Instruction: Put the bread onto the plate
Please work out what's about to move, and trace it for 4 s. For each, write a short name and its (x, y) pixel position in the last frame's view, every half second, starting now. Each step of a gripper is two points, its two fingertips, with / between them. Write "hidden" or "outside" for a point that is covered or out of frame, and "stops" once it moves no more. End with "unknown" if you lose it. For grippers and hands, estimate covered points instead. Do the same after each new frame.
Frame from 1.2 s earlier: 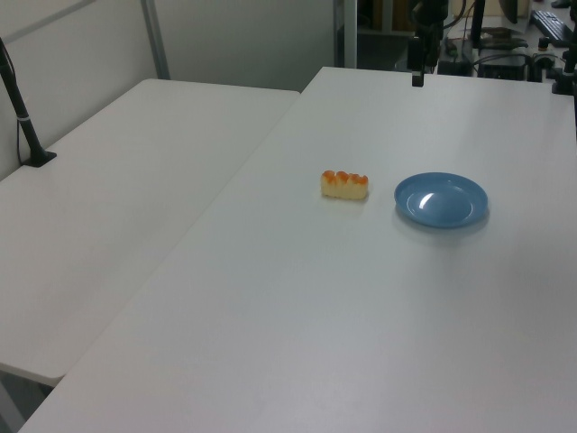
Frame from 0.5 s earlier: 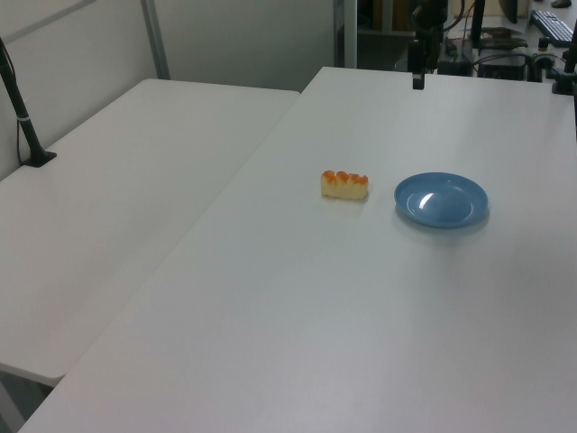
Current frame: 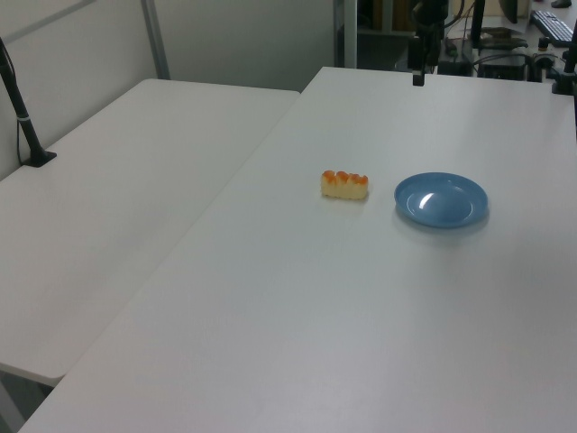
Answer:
yellow bread loaf: (344, 185) (344, 185) (344, 185) (344, 182) (371, 159) (420, 151) (446, 185) (447, 196) (447, 196)
gripper: (433, 67)/(420, 86) (399, 87)/(386, 105) (355, 145)/(342, 166) (349, 176)/(339, 196) (358, 150)/(355, 157) (426, 150)/(425, 156) (446, 184)/(445, 195) (433, 163)/(428, 185) (423, 78)/(408, 97)

